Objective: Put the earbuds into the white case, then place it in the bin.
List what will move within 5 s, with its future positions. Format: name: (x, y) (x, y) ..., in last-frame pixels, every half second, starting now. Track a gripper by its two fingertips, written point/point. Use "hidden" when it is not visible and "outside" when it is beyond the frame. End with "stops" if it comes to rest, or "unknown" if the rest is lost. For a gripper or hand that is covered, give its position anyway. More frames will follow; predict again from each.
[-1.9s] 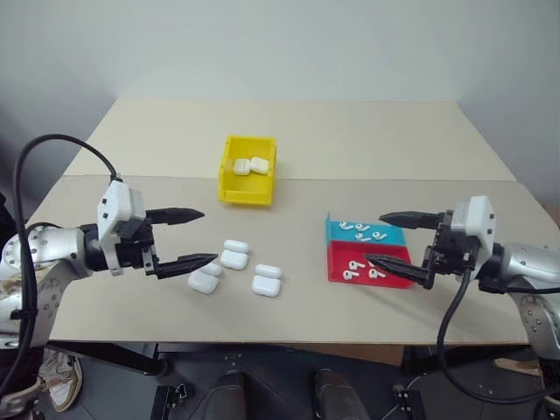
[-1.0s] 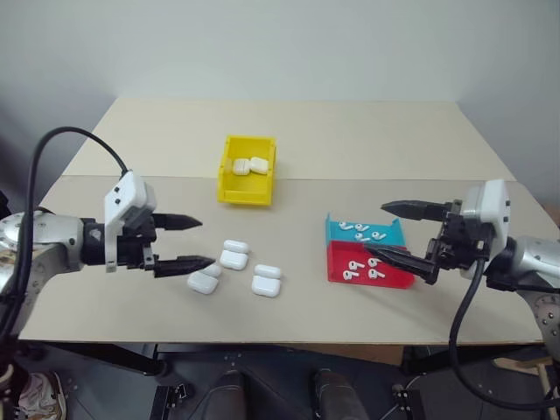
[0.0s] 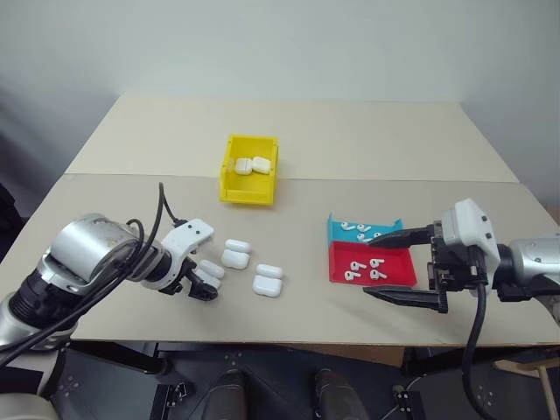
white earbud case: (207, 275) (205, 270) (193, 228) (279, 213) (293, 225) (307, 238) (313, 238) (315, 226) (328, 212) (334, 208) (328, 212)
white earbud: (376, 274) (376, 274) (376, 274) (376, 274) (376, 274) (376, 274) (375, 253) (373, 200) (347, 174) (341, 180) (334, 193)
left gripper: (196, 266)/(218, 294) (196, 262)/(213, 287) (185, 225)/(205, 247) (275, 204)/(292, 241) (289, 213)/(305, 255) (302, 223)/(318, 268) (309, 222)/(324, 268) (311, 213)/(327, 258) (324, 202)/(341, 246) (329, 199)/(346, 242) (324, 202)/(340, 245)
right gripper: (367, 243)/(362, 289) (366, 243)/(361, 291) (368, 231)/(361, 276) (379, 241)/(374, 277) (379, 250)/(373, 280) (378, 259)/(373, 282) (375, 247)/(370, 260) (372, 195)/(367, 205) (348, 169)/(337, 180) (341, 174)/(331, 187) (360, 166)/(346, 187)

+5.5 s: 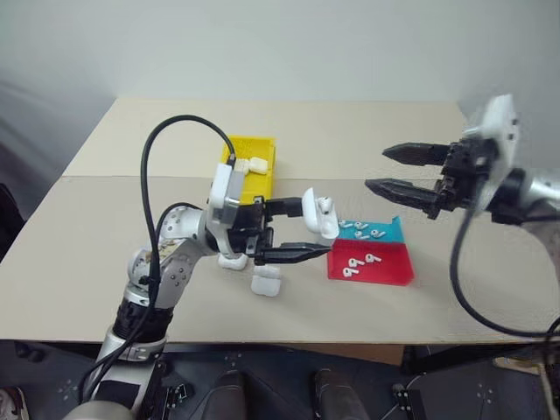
white earbud case: (320, 216) (313, 215) (311, 214) (310, 213) (310, 213) (324, 207) (332, 208) (332, 208) (328, 206) (331, 211) (339, 224)
white earbud: (326, 206) (316, 203) (314, 201) (313, 201) (312, 201) (328, 194) (337, 196) (336, 196) (332, 195) (335, 200) (343, 213)
white earbud: (379, 235) (379, 235) (379, 235) (376, 235) hidden (385, 166) (361, 184) (347, 198) (338, 209) (340, 217) (347, 230)
left gripper: (316, 207)/(333, 249) (307, 204)/(325, 245) (306, 204)/(325, 244) (305, 204)/(325, 244) (304, 204)/(325, 244) (318, 198)/(339, 241) (327, 200)/(346, 243) (327, 200)/(347, 243) (323, 199)/(340, 240) (326, 204)/(344, 244) (334, 212)/(348, 251)
right gripper: (382, 152)/(365, 183) (379, 205)/(370, 220) (381, 224)/(373, 236) (379, 229)/(373, 237) (384, 218)/(378, 225) (386, 173)/(378, 184) (364, 179)/(354, 192) (349, 192)/(339, 205) (340, 194)/(333, 228) (357, 197)/(353, 225) (328, 200)/(326, 213)

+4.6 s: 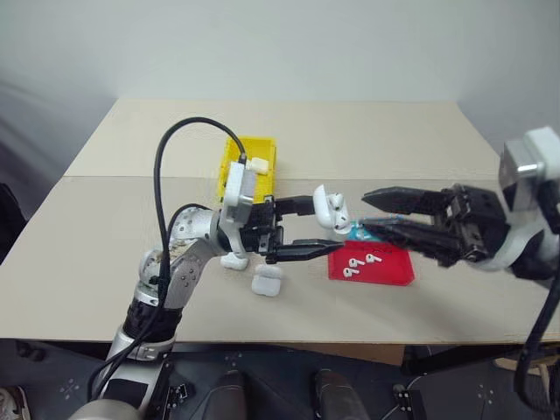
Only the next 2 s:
white earbud case: (332, 212) (340, 227) (339, 228) (307, 178) (256, 142)
white earbud: (336, 201) (345, 217) hidden hidden hidden
white earbud: (340, 218) (349, 232) hidden hidden hidden
left gripper: (327, 205)/(345, 245) (336, 214)/(349, 252) (334, 214)/(345, 251) (297, 169)/(320, 195) (245, 142)/(267, 152)
right gripper: (361, 198)/(359, 223) (320, 201)/(318, 210) (329, 215)/(327, 221) (346, 194)/(343, 198) (333, 184)/(330, 187)

